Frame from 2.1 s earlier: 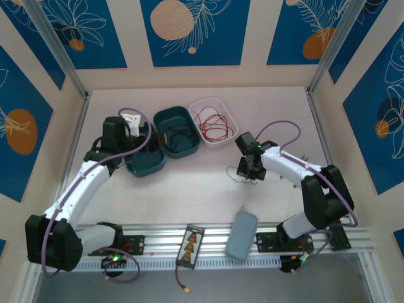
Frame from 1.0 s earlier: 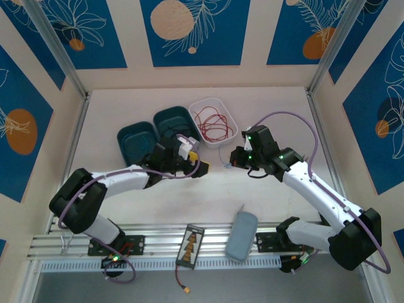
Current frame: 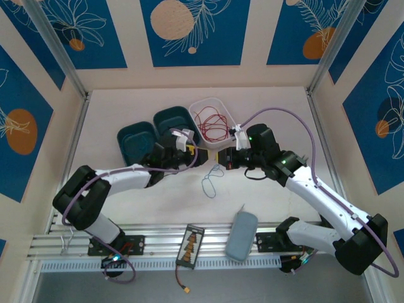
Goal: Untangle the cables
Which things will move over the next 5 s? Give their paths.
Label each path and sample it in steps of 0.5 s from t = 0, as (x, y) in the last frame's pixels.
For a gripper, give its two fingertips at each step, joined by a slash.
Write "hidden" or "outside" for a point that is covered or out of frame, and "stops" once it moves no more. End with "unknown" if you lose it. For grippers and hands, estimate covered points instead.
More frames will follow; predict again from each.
thin blue cable: (212, 179) (215, 166) (220, 155) (224, 147) (218, 141) (188, 136) (162, 142) (160, 134) (133, 132) stops
robot's left gripper: (198, 149)/(208, 151) (194, 163)/(203, 169) (213, 161)/(221, 171) (216, 161)/(216, 161) (182, 137)/(182, 137) (164, 136)/(165, 136) (156, 119)/(157, 119) (142, 103)/(143, 103) (122, 88)/(122, 88) (113, 88)/(113, 88) (117, 93)/(117, 93)
robot's right gripper: (217, 157)/(217, 157) (222, 142)/(222, 142) (223, 132)/(223, 132) (235, 127)/(235, 127) (269, 133)/(269, 133) (264, 140)/(264, 140) (245, 140)/(259, 147) (247, 142)/(266, 151) (251, 146)/(271, 155) stops

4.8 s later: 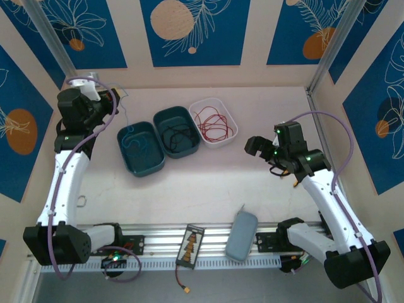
thin blue cable: (129, 130) (132, 136) (136, 142) (139, 146) (141, 150) (142, 154) (143, 154) (143, 151) (142, 148) stops
robot's left gripper: (115, 90)/(115, 90) (119, 104)/(120, 104) (127, 122)/(127, 122) (139, 126)/(139, 126) (140, 136)/(141, 136) (140, 143)/(142, 142) (136, 143)/(144, 139) (120, 138)/(140, 131) (113, 163)/(135, 159) (113, 159)/(136, 157) (118, 154)/(141, 155)
robot's right gripper: (250, 147)/(271, 156) (250, 147)/(271, 157) (249, 147)/(270, 157) (248, 147)/(269, 157) (247, 148)/(268, 157) (245, 148)/(266, 158) (245, 148)/(266, 158) (246, 148)/(268, 157) (252, 151)/(274, 160) (259, 158)/(280, 168) (262, 154)/(283, 163)

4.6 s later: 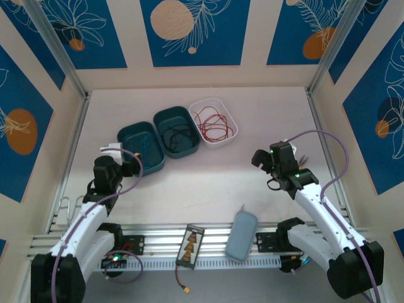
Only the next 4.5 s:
robot's left gripper: (113, 157)/(136, 155) (118, 152)/(141, 154) (119, 147)/(141, 149) (119, 143)/(140, 145) (120, 144)/(141, 145) stops
robot's right gripper: (260, 157)/(281, 167) (261, 154)/(283, 162) (259, 148)/(281, 154) (255, 144)/(278, 147) (252, 138)/(275, 137) (263, 144)/(285, 145) (261, 146)/(281, 147) (256, 140)/(276, 139) (251, 142)/(270, 138) (257, 139)/(278, 139)

